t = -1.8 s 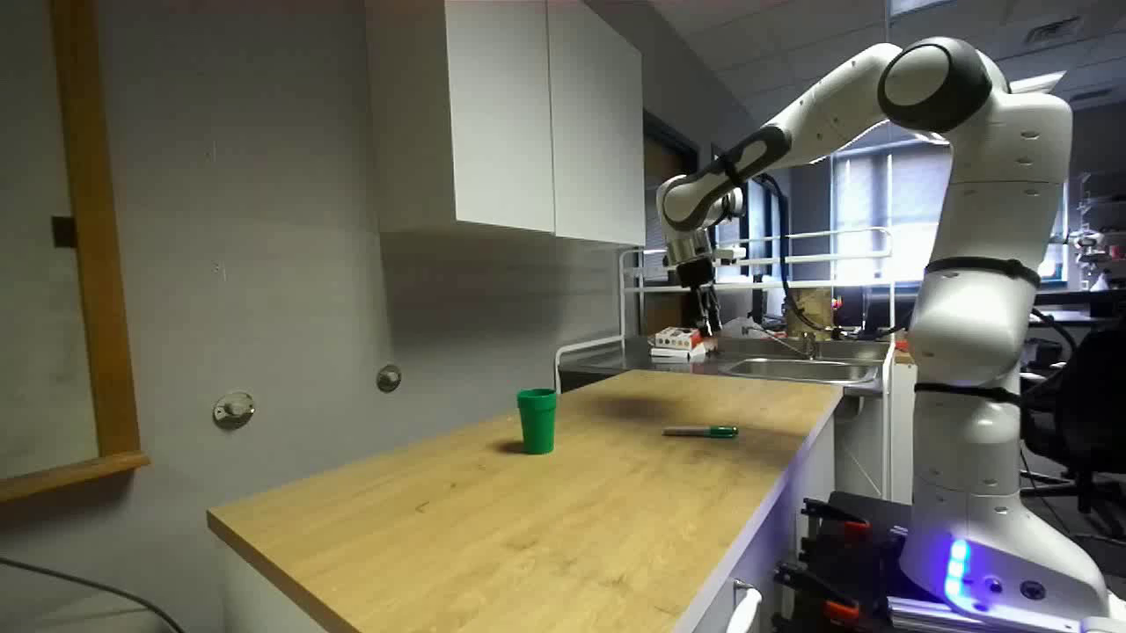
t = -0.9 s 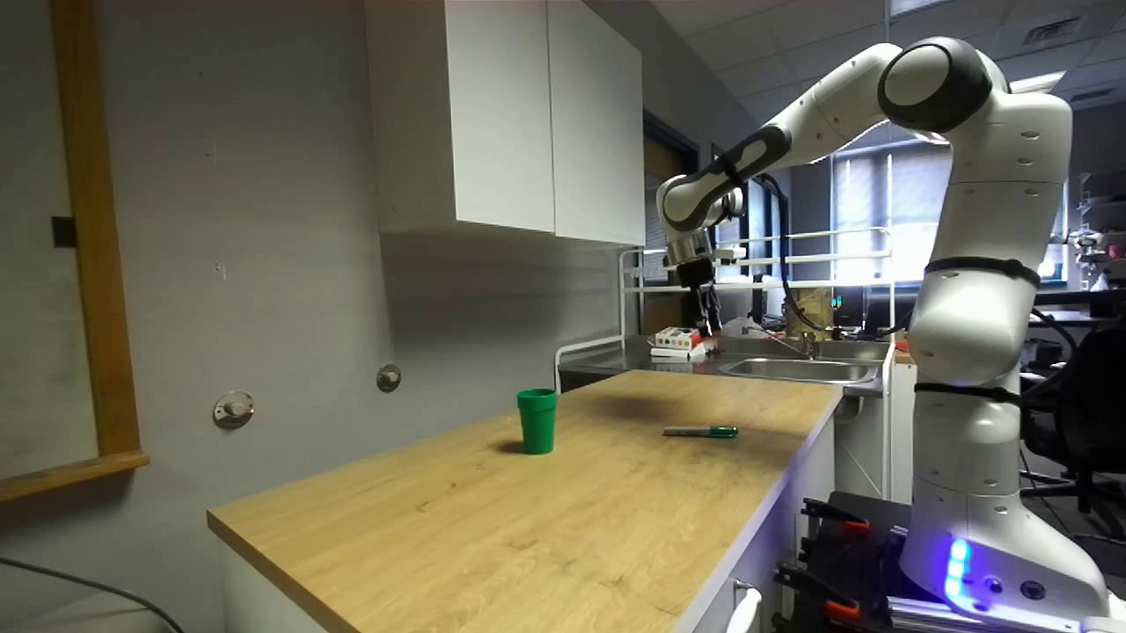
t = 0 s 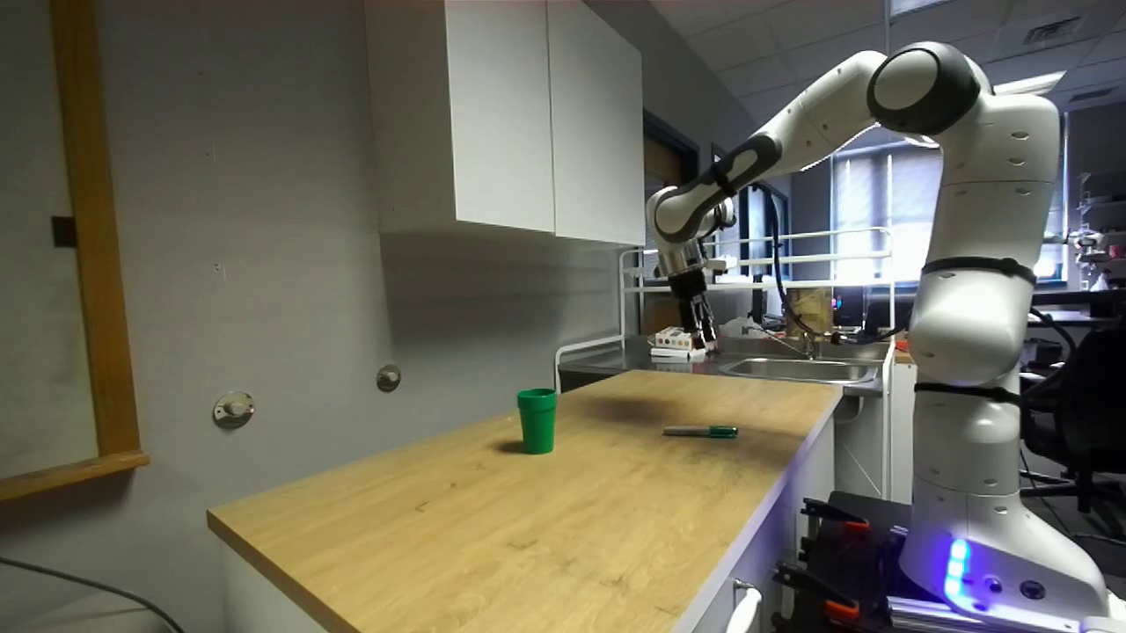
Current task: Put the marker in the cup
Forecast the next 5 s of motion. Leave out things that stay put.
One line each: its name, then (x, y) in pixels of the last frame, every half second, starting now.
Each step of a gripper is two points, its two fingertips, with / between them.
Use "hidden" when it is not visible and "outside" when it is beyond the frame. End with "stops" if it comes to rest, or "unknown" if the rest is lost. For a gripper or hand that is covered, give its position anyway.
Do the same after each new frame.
green-capped marker: (700, 431) (700, 431) (700, 431) (700, 431) (700, 431) (701, 431) (701, 429) (696, 421) (683, 386) (650, 341) (611, 320)
gripper: (710, 338)/(702, 346) (694, 362)/(688, 373) (696, 390)/(694, 402) (705, 410)/(705, 424) (706, 416)/(710, 429) (704, 422)/(710, 434) (702, 424)/(704, 431) (701, 425)/(702, 428) (686, 387)/(685, 389) (653, 342)/(650, 344) (614, 320)/(610, 323)

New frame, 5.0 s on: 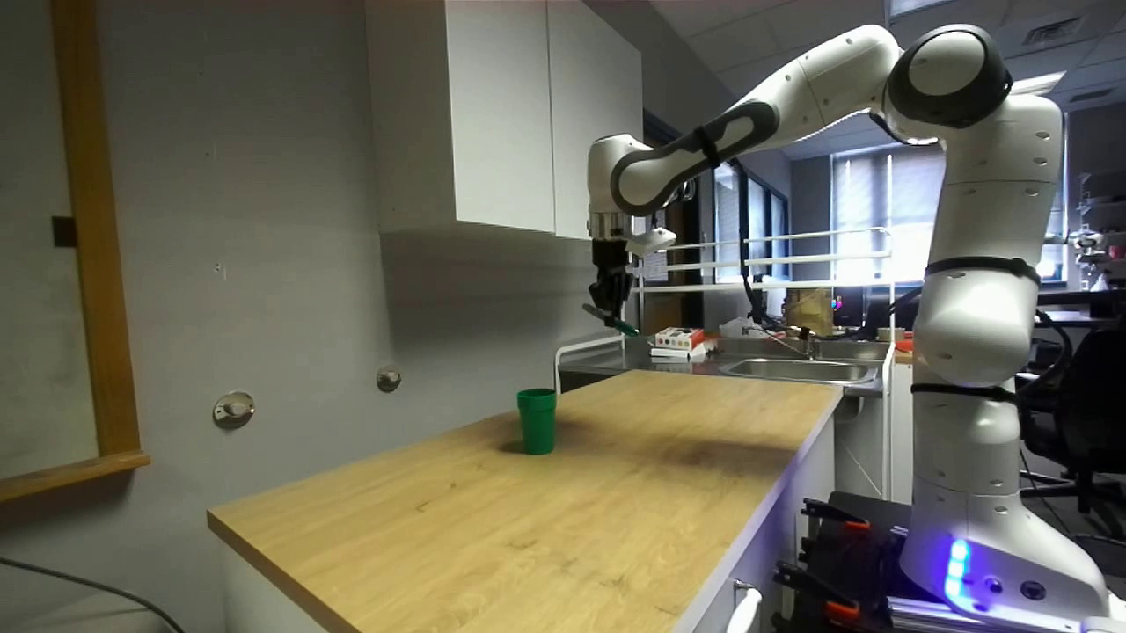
green-capped marker: (611, 320) (578, 336) (545, 355) (520, 375) (514, 366) (511, 364) (510, 365) (519, 352) (525, 360) (523, 385) (520, 414)
gripper: (614, 320)/(610, 323) (578, 324)/(573, 327) (550, 355)/(546, 359) (525, 377)/(521, 382) (520, 365)/(515, 370) (510, 357)/(504, 360) (515, 365)/(508, 368) (524, 349)/(517, 352) (529, 356)/(522, 359) (529, 375)/(522, 379) (533, 380)/(514, 391)

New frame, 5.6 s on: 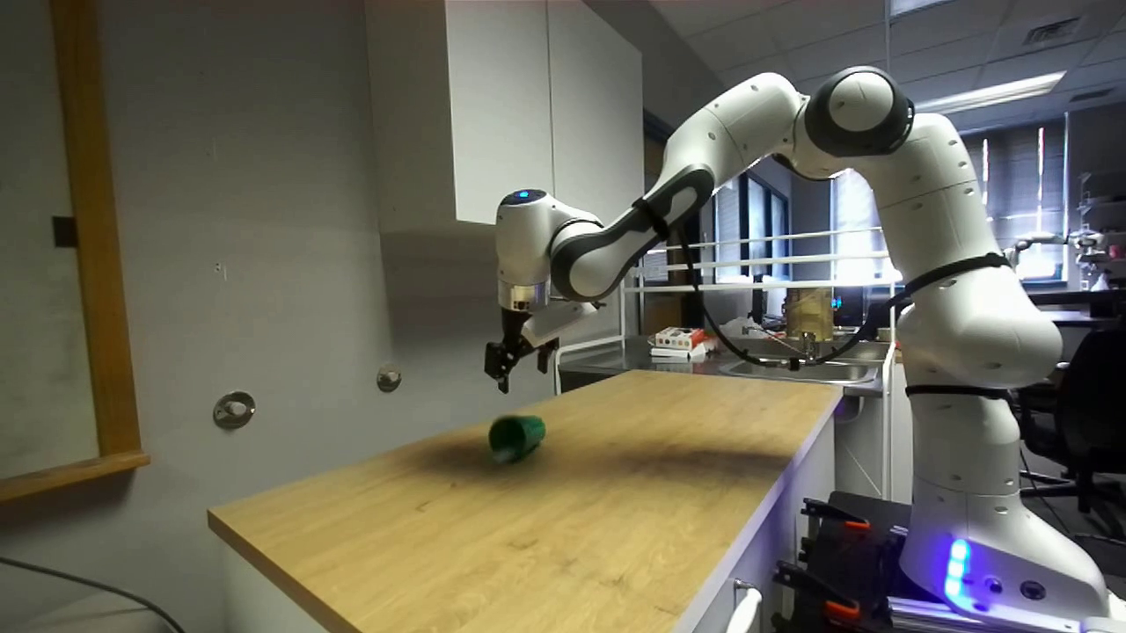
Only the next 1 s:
gripper: (540, 367)/(505, 386) (543, 360)/(508, 376) (571, 361)/(541, 376)

